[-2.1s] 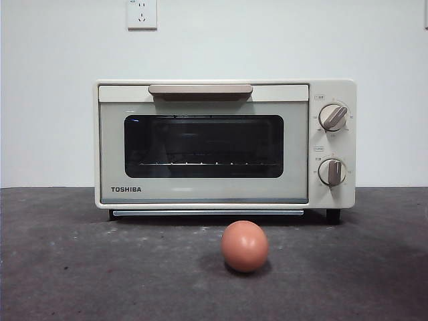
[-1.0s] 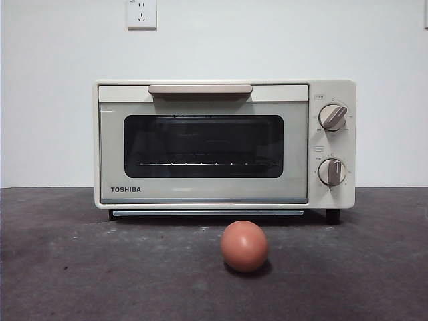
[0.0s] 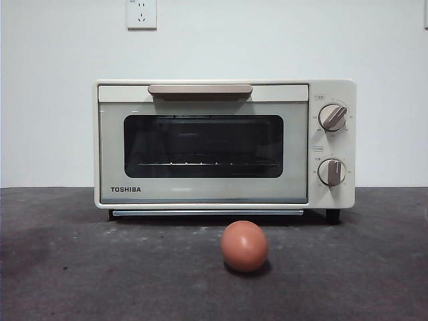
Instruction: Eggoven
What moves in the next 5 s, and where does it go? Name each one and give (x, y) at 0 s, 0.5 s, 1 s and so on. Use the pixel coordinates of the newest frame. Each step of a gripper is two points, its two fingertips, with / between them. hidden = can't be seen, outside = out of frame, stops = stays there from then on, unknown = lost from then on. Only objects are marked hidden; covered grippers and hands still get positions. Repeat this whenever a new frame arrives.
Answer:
brown egg: (245, 246) (245, 246) (245, 246) (245, 246) (246, 244) (260, 195) (304, 31) hidden hidden hidden hidden
toaster oven door: (204, 144) (204, 144) (204, 144) (204, 144) (204, 144) (204, 144) (204, 144) (204, 144) (204, 144) (203, 143) (200, 177)
left gripper: outside outside outside outside outside outside (99, 41)/(103, 36) (164, 66)/(168, 62) (183, 85)/(187, 82) (190, 88)/(194, 84) (193, 116)/(199, 111)
right gripper: outside (272, 115)/(324, 147) (210, 205)/(270, 215) (209, 250)/(269, 255) (218, 261)/(267, 261) (230, 208)/(278, 211) (269, 36)/(313, 59) outside outside outside outside

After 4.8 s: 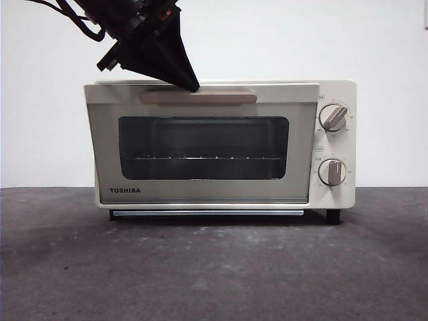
brown egg: hidden hidden (312, 15) (271, 91) (245, 141) (243, 148) (241, 157) stops
toaster oven door: (203, 143) (196, 218) (196, 223) stops
left gripper: (195, 91)/(199, 87) (191, 144)/(199, 139) (146, 73)/(152, 69) (70, 35)/(76, 30) (24, 12)/(30, 6) (23, 10)/(29, 4) (23, 10)/(29, 4) (24, 10)/(30, 4) (28, 16)/(34, 10) (48, 109)/(52, 104) (65, 206)/(68, 202)
right gripper: outside outside (286, 16)/(320, 26) (248, 93)/(281, 104) (225, 143)/(257, 153) (223, 150)/(255, 159) (222, 152)/(253, 161) (219, 150)/(252, 157) (228, 130)/(258, 140) outside outside

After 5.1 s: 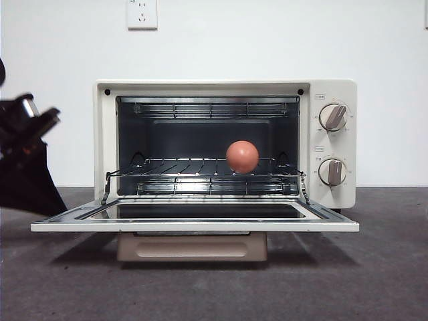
brown egg: (242, 157) (243, 156) (246, 145) (242, 149) stops
toaster oven door: (196, 223) (197, 221) (203, 177) (205, 154) (205, 144) stops
left gripper: (66, 219)/(70, 215) (79, 242)/(83, 237) (94, 211)/(98, 205) (112, 165)/(114, 160) (107, 113)/(109, 109) (54, 67)/(58, 62) (12, 38)/(17, 32) (3, 27)/(8, 20) (3, 27)/(8, 19) outside outside

